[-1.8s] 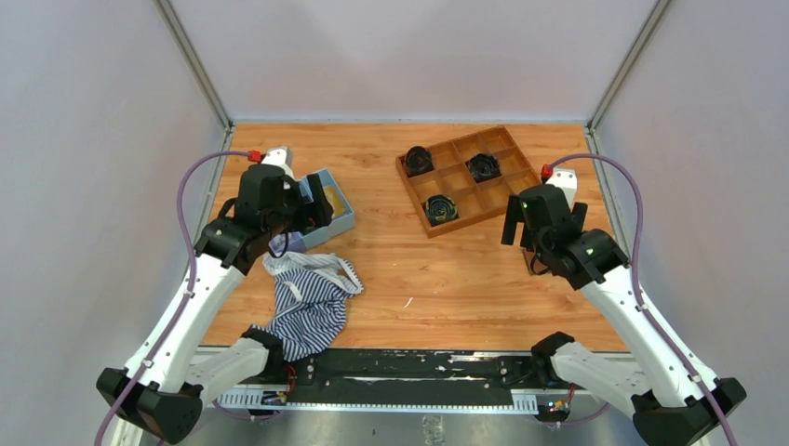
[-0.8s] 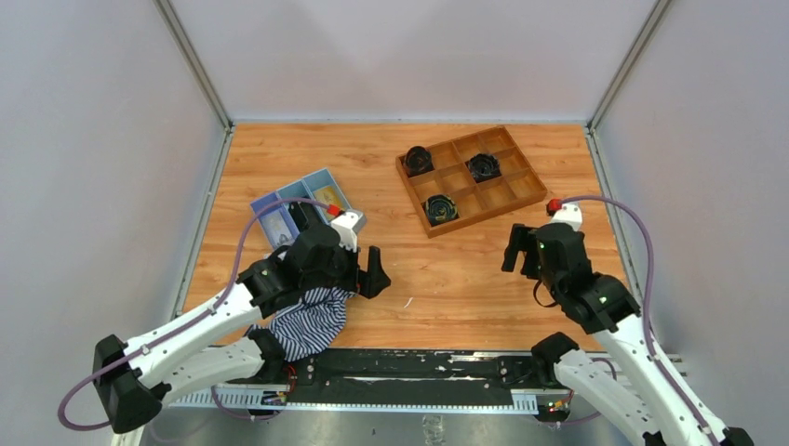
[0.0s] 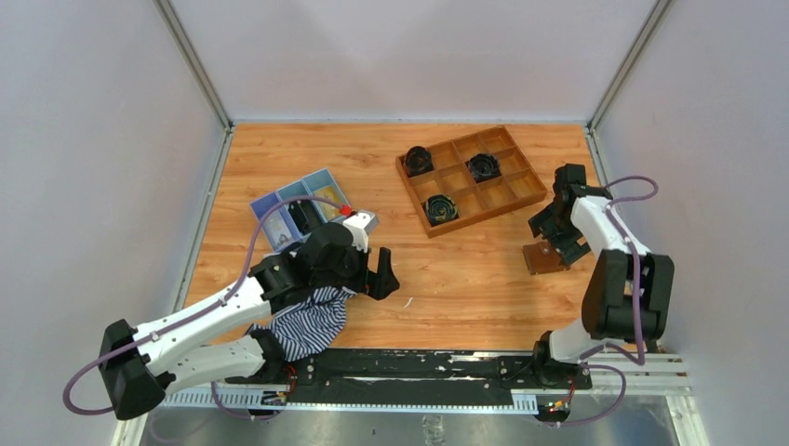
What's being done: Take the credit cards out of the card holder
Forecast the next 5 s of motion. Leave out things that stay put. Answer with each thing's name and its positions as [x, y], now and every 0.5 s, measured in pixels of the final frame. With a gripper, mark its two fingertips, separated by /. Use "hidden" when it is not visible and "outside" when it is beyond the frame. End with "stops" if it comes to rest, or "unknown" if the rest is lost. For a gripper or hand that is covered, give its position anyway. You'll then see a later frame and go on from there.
brown leather card holder: [545, 256] [545, 256] [539, 260] [487, 283] [462, 301] [462, 301] [463, 300] [464, 299] [464, 301] [447, 298] [450, 306]
robot's left gripper: [370, 271]/[399, 283] [367, 270]/[396, 282] [367, 268]/[396, 281] [368, 261]/[399, 272] [361, 254]/[396, 262] [427, 276]/[454, 286] [449, 288]/[470, 296] [451, 294]/[465, 298] [457, 296]/[458, 296] [444, 284]/[444, 284] [448, 275]/[448, 275]
robot's right gripper: [538, 237]/[561, 263] [531, 241]/[551, 266] [521, 248]/[544, 267] [463, 284]/[491, 286] [451, 274]/[485, 273] [487, 295]/[507, 304] [478, 292]/[493, 302] [476, 291]/[490, 301] [476, 291]/[489, 301] [478, 295]/[493, 303] [473, 282]/[491, 290]

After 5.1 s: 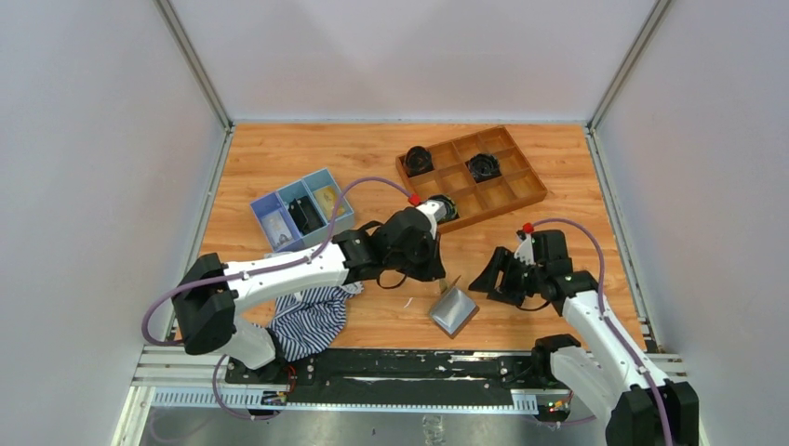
brown leather card holder: [452, 308] [436, 298] [433, 298] [432, 298] [432, 298] [427, 297] [432, 298] [434, 298] [428, 297] stops
robot's left gripper: [444, 272]/[444, 272] [402, 270]/[402, 270] [390, 281]/[390, 281] [390, 282]/[390, 282] [391, 282]/[391, 282] [386, 266]/[398, 268] [424, 281]/[432, 282] [440, 292]/[448, 294] [412, 289]/[421, 292] [409, 296]/[416, 299] [412, 297]/[419, 299]
robot's right gripper: [471, 287]/[487, 295] [467, 299]/[480, 310] [463, 298]/[470, 305] [458, 301]/[465, 307] [448, 303]/[449, 303] [422, 291]/[422, 291] [442, 273]/[443, 273] [461, 304]/[463, 305] [454, 304]/[456, 305] [448, 303]/[452, 305] [433, 294]/[450, 301]

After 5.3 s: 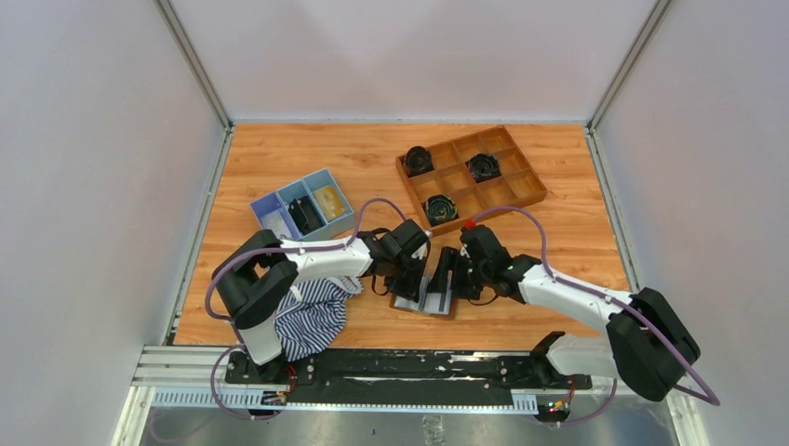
robot's left gripper: [410, 297]/[417, 299] [402, 283]/[410, 285] [407, 286]/[415, 287] [411, 292]/[418, 294] [412, 293]/[415, 294] [407, 298]/[410, 299] [415, 291]/[419, 291] [425, 301]/[429, 301] [419, 304]/[422, 304] [411, 305]/[414, 305] [412, 305]/[415, 305]
robot's right gripper: [427, 290]/[448, 294] [422, 291]/[445, 295] [428, 293]/[452, 297] [443, 286]/[456, 288] [436, 288]/[440, 289] [443, 298]/[447, 299] [441, 291]/[446, 292] [434, 300]/[439, 301] [434, 301]/[438, 302] [447, 300]/[454, 302] [445, 299]/[452, 301]

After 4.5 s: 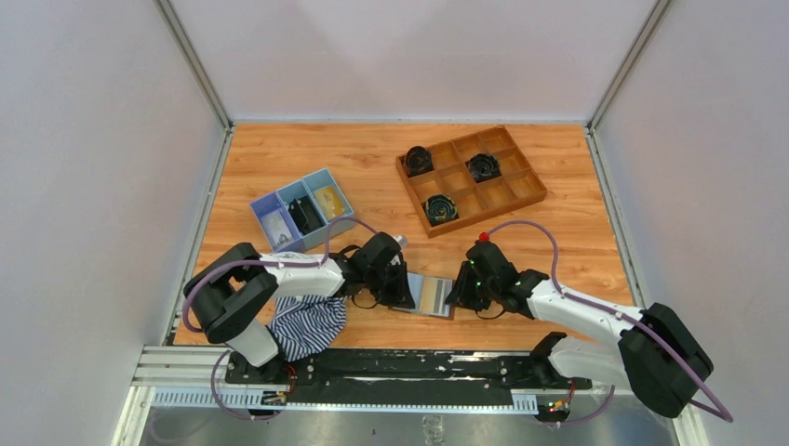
robot's left gripper: [411, 305]/[414, 305] [412, 305]/[415, 305] [423, 291]/[427, 291] [428, 296]/[431, 296] [422, 299]/[424, 299] [420, 298]/[426, 297] [417, 298]/[423, 297] [420, 299]/[423, 299] [420, 295]/[420, 295] [416, 292]/[416, 292] [412, 292]/[412, 292]

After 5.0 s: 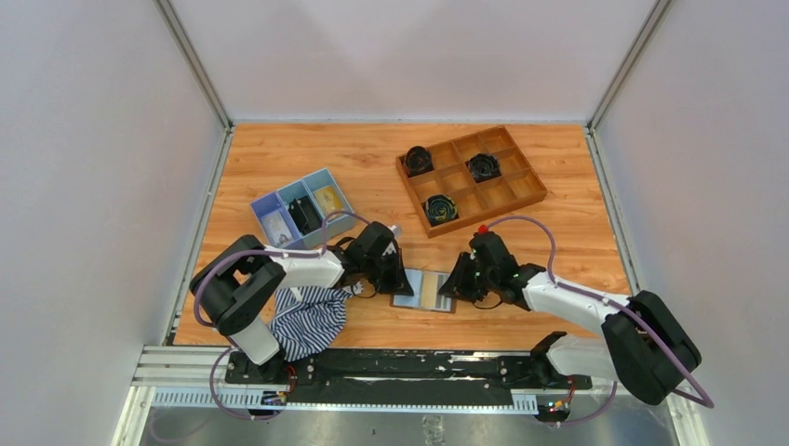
robot's left gripper: [412, 293]/[412, 293] [415, 302]/[415, 302] [428, 283]/[430, 283] [427, 290]/[433, 288] [427, 293]/[431, 292] [435, 289]/[439, 288] [431, 295]/[436, 294] [432, 295]/[437, 294] [431, 296]/[435, 295] [435, 287]/[441, 285] [429, 294]/[434, 292]

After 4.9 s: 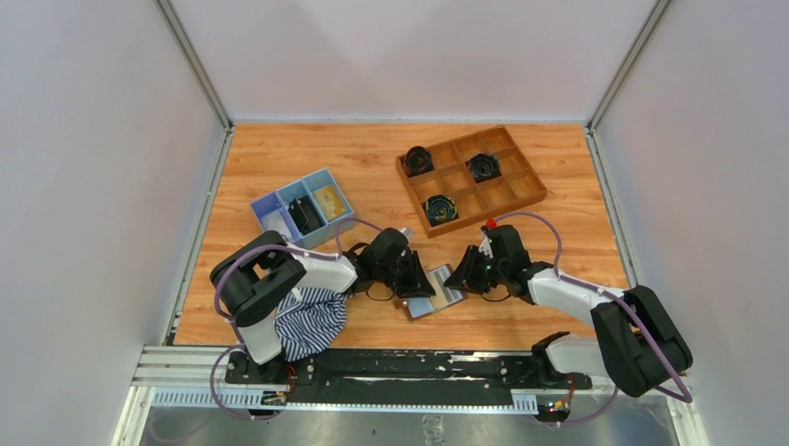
robot's left gripper: [429, 294]/[434, 292] [426, 294]/[431, 292] [425, 291]/[430, 289] [424, 291]/[427, 290] [424, 291]/[426, 290] [423, 291]/[423, 291] [421, 293]/[421, 293] [416, 300]/[416, 300] [414, 302]/[420, 298] [424, 302]/[429, 299] [435, 302]/[439, 301]
robot's right gripper: [446, 284]/[450, 286] [446, 284]/[450, 286] [443, 286]/[448, 288] [441, 286]/[445, 288] [438, 284]/[442, 286] [438, 283]/[441, 285] [436, 284]/[439, 286] [435, 289]/[438, 290] [436, 290]/[439, 291] [440, 294]/[444, 296] [450, 304]/[455, 306]

